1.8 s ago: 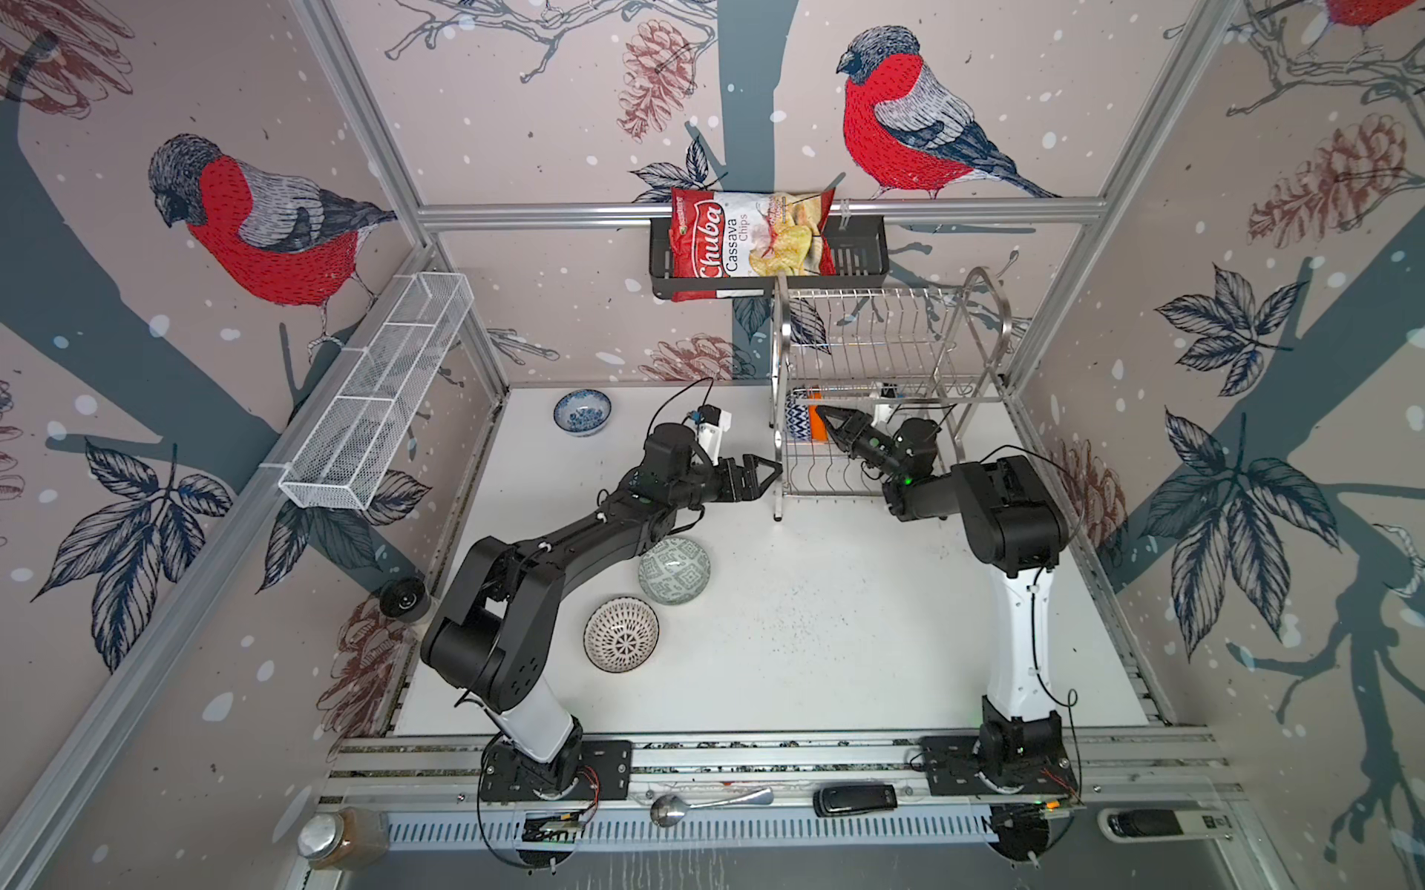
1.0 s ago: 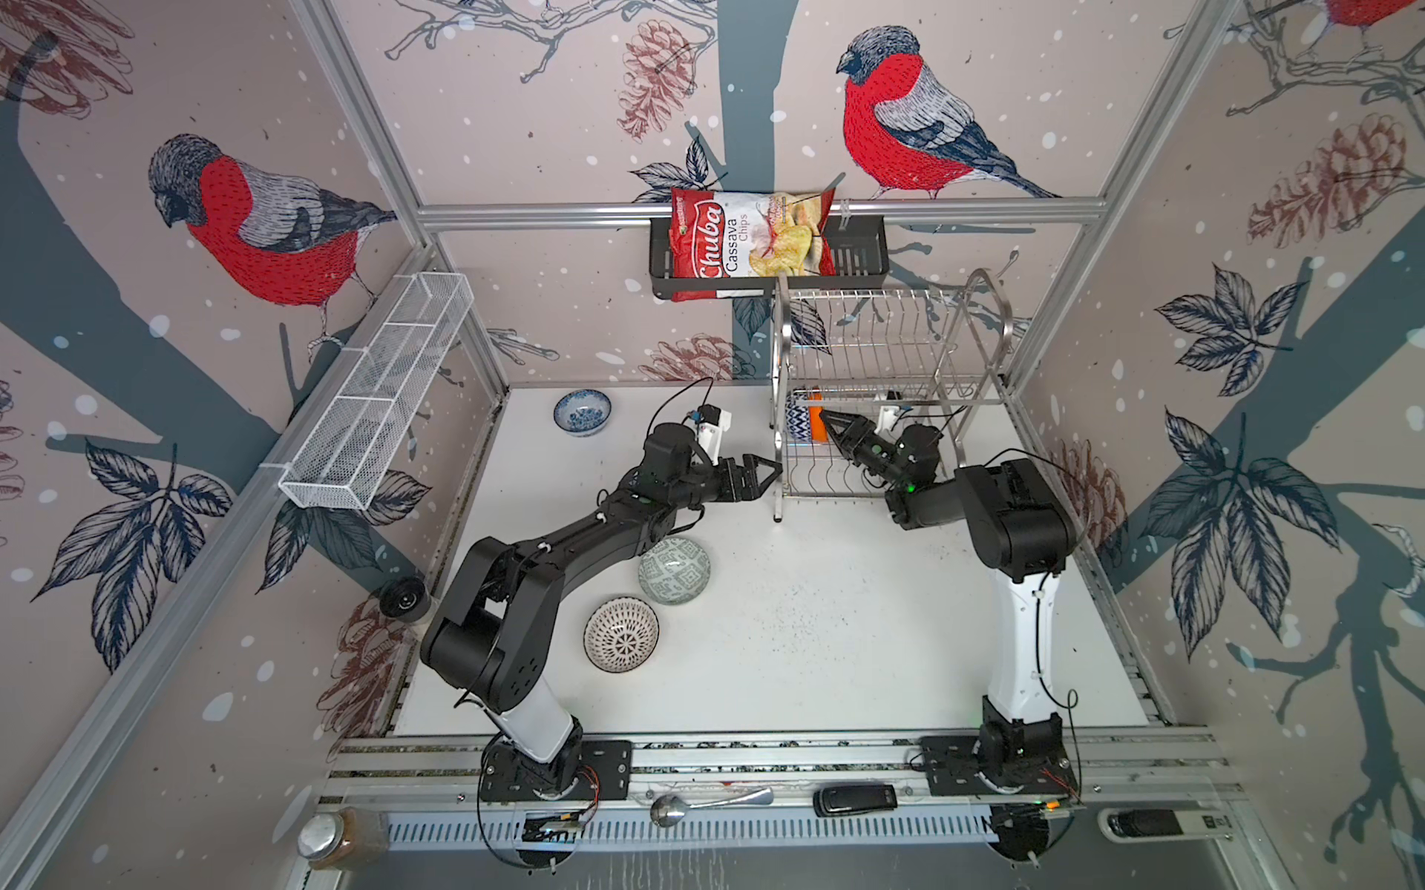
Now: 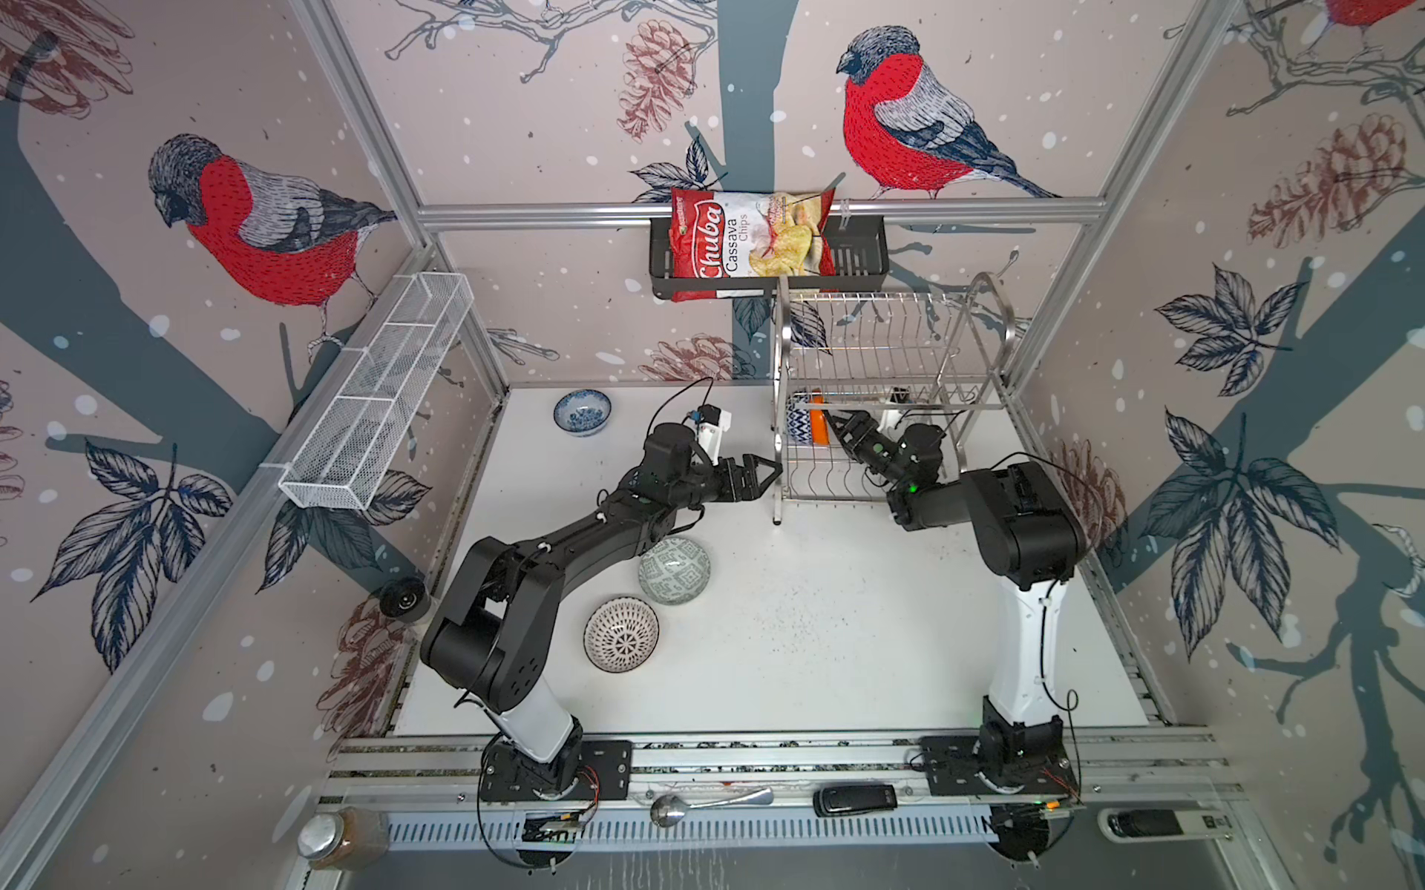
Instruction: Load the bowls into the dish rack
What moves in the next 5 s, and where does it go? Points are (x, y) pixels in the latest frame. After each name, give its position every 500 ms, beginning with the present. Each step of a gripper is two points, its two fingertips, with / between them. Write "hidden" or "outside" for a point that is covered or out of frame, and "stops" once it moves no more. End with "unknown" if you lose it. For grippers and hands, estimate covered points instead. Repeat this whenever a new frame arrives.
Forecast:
robot's left gripper: (746, 470)/(781, 468) (746, 470)/(781, 468) (746, 469)/(781, 467) (746, 467)/(781, 466) (746, 467)/(781, 465) (744, 466)/(779, 464) (733, 463)/(769, 460) (647, 471)/(691, 452) (594, 523)/(635, 498) (609, 521)/(629, 510) (616, 514)/(618, 513)
robot's right gripper: (822, 406)/(829, 418) (818, 403)/(828, 416) (816, 405)/(828, 418) (815, 410)/(827, 422) (806, 421)/(818, 431) (804, 439)/(817, 449) (807, 454)/(826, 458) (764, 477)/(802, 471) (737, 491)/(785, 478) (769, 488)/(821, 478) (772, 488)/(823, 479)

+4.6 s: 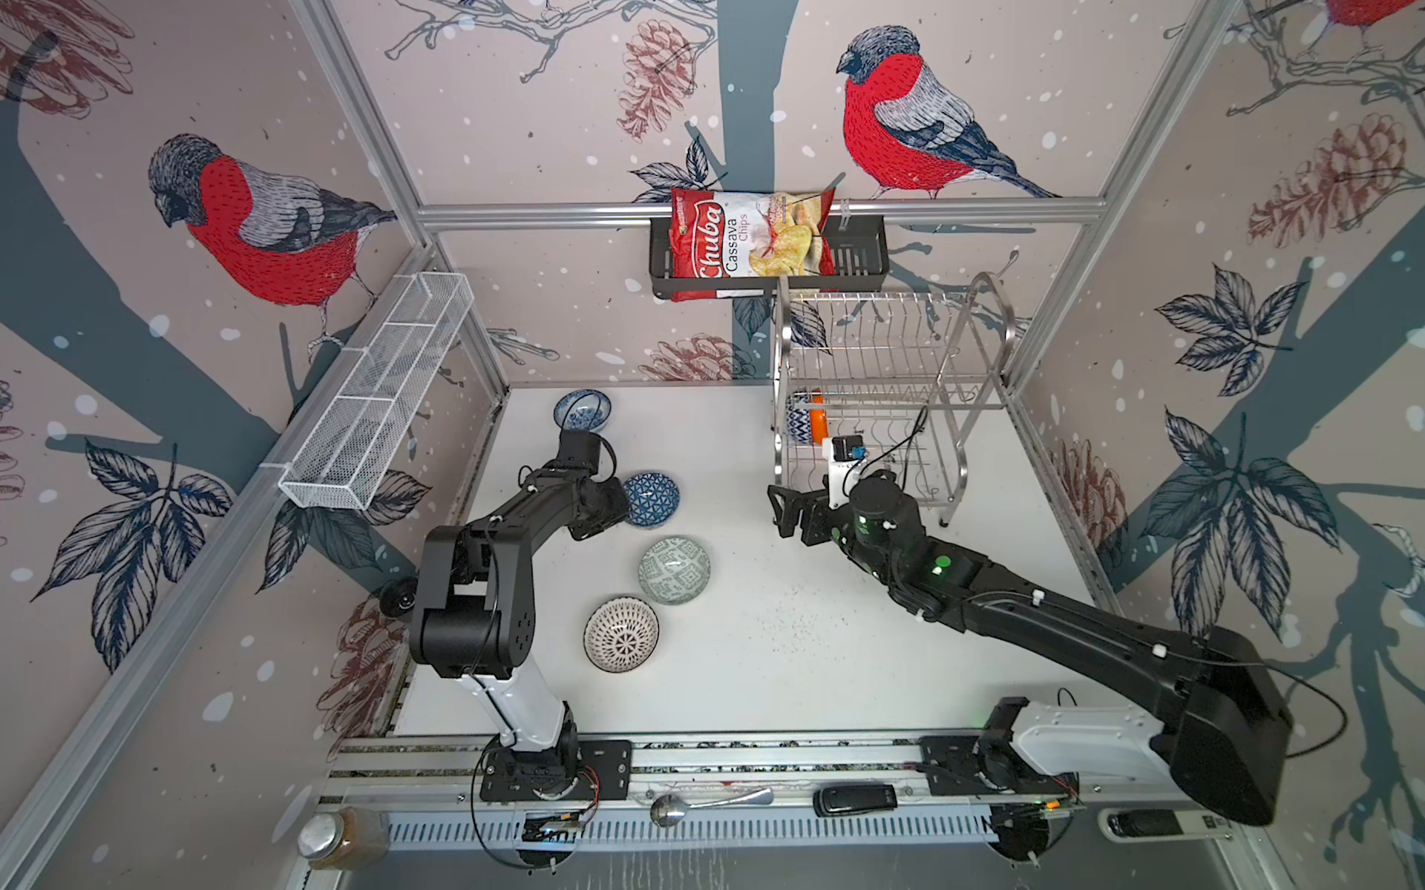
dark blue patterned bowl: (650, 498) (641, 498) (688, 472) (751, 542) (776, 557) stops
robot's left gripper: (610, 519)/(626, 511) (614, 511)/(616, 509) (656, 478)/(658, 477) (726, 553)/(729, 553) (754, 561)/(757, 561) (756, 556)/(761, 556) (754, 561)/(761, 562) (744, 548)/(774, 550) (666, 487)/(719, 478) (648, 510)/(693, 494) (663, 526)/(698, 510)
robot's right gripper: (770, 489)/(822, 479) (776, 488)/(828, 479) (813, 476)/(866, 473) (855, 472)/(909, 476) (868, 484)/(922, 488) (865, 488)/(918, 491) (863, 493)/(916, 496) (860, 494)/(912, 496) (796, 530)/(850, 517) (749, 572)/(795, 549) (743, 581)/(776, 564)

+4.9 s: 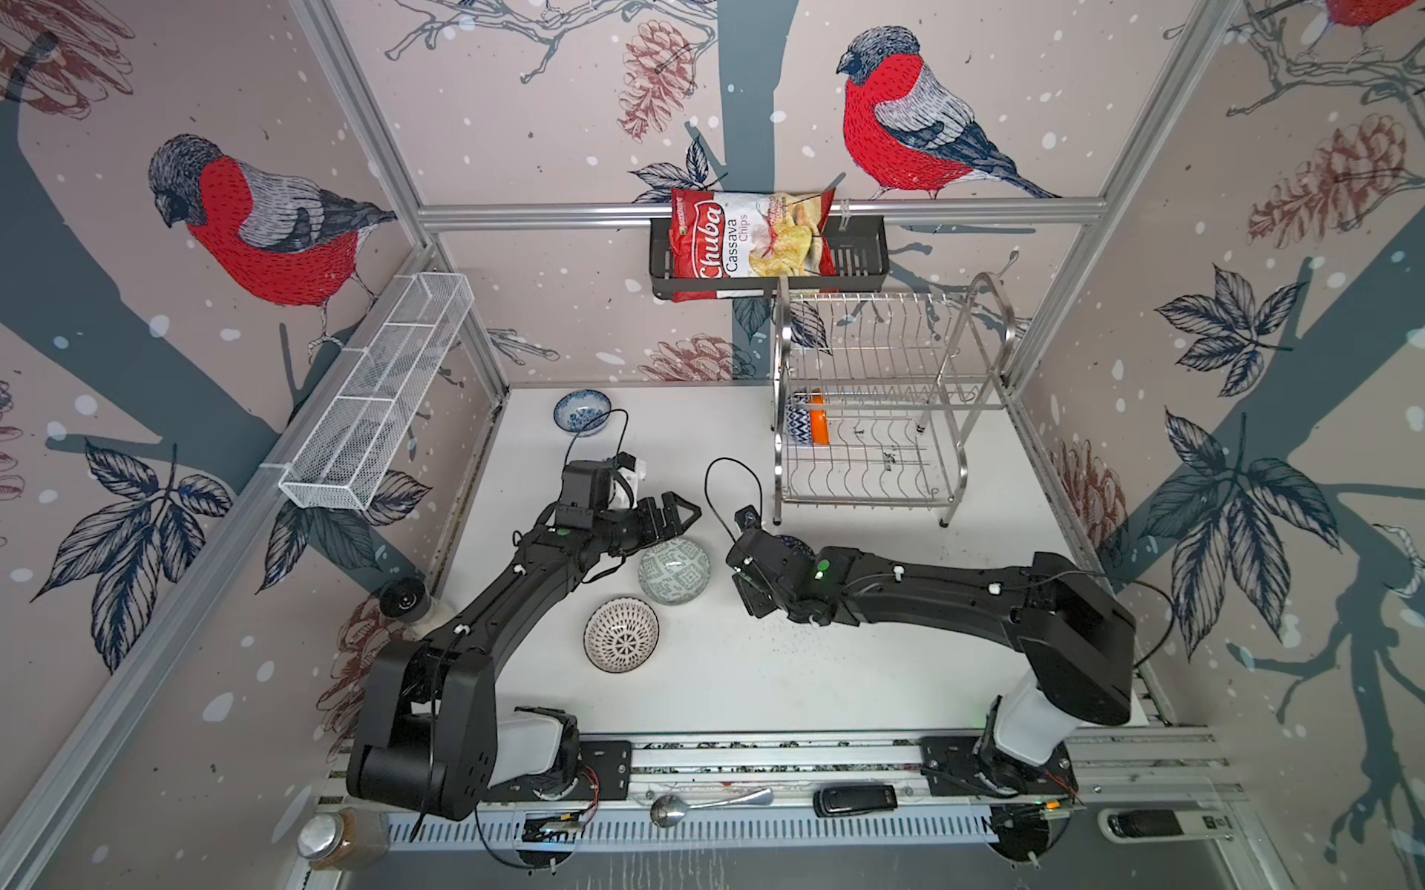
dark blue patterned bowl: (784, 565) (781, 564) (779, 562) (778, 560) (784, 545) (827, 510) (868, 484) (879, 473) (876, 467) (869, 462) (860, 458)
robot's left gripper: (662, 528)/(699, 512) (664, 524)/(699, 509) (664, 525)/(699, 510) (663, 526)/(698, 510) (661, 523)/(696, 508) (668, 515)/(700, 502) (718, 480)/(750, 470) (736, 474)/(768, 464) stops
robot's right gripper: (743, 581)/(776, 563) (742, 583)/(765, 571) (743, 583)/(756, 576) (749, 574)/(753, 572) (753, 566)/(757, 564) (797, 518)/(800, 517) (860, 478)/(863, 478) (864, 468)/(867, 468) (862, 463)/(864, 464) (855, 460)/(857, 460) (850, 453)/(852, 454)

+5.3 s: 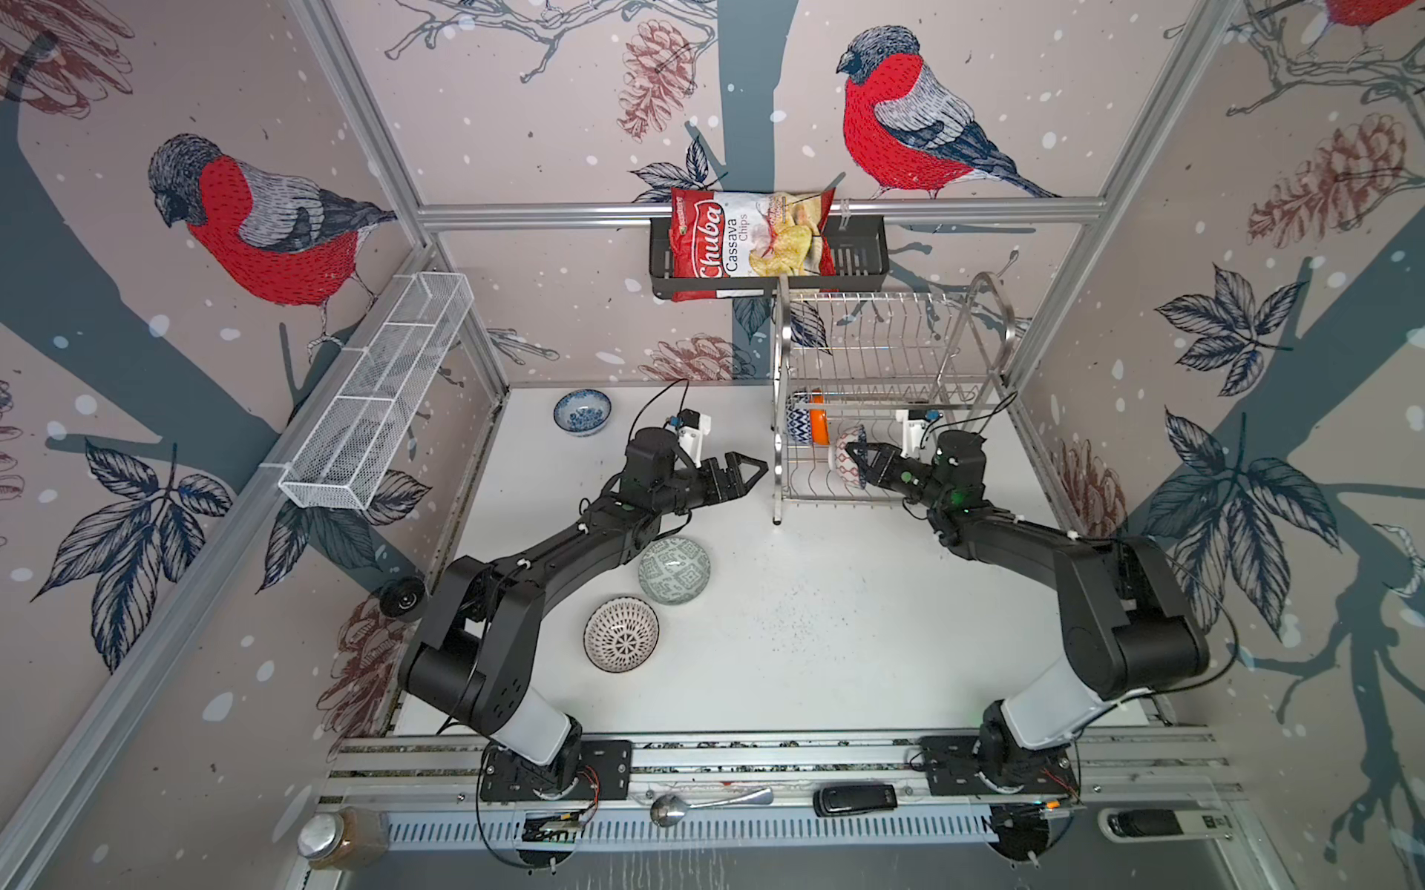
dark blue patterned bowl: (855, 456) (852, 447) (850, 439) (847, 431) (841, 425) stops
robot's right gripper: (848, 446)/(849, 447) (846, 434)/(847, 435) (852, 426)/(854, 427) (850, 410)/(852, 411) (844, 405)/(845, 406) stops

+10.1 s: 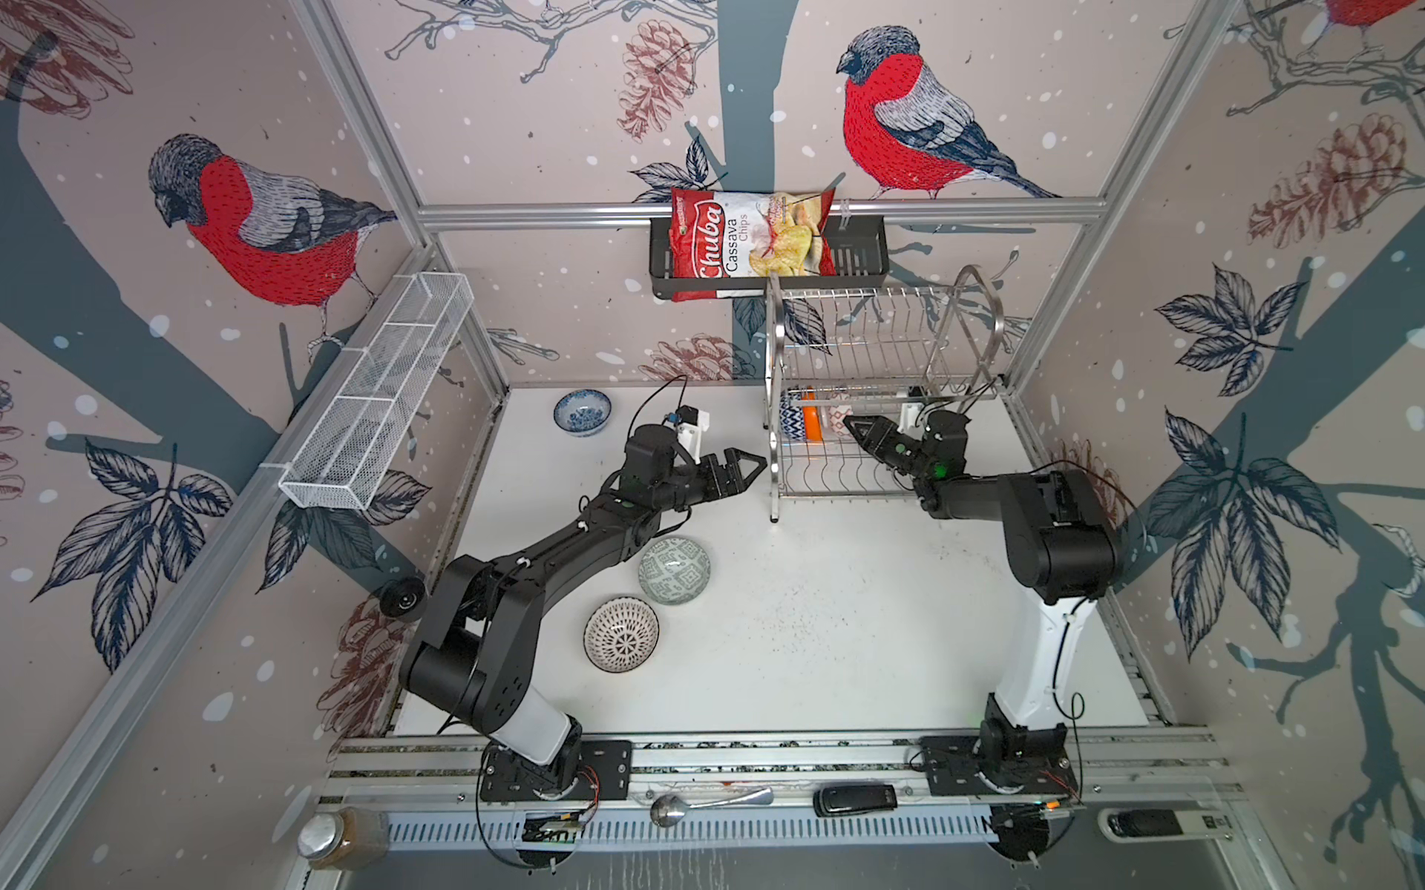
robot's left gripper: (732, 473)/(765, 462) (732, 473)/(765, 462) (732, 473)/(765, 462) (732, 473)/(765, 462) (732, 473)/(765, 462) (732, 472)/(765, 462) (726, 468)/(758, 457) (713, 466)/(748, 455) (690, 470)/(730, 456) (647, 520)/(688, 498) (633, 537)/(671, 508)
robot's right gripper: (845, 419)/(853, 426) (848, 417)/(859, 426) (854, 414)/(869, 426) (856, 410)/(874, 425) (850, 409)/(867, 421) (841, 416)/(857, 427) (834, 425)/(851, 436) (827, 442)/(849, 452) (811, 461)/(848, 467) (740, 500)/(786, 491) (691, 548)/(730, 531)

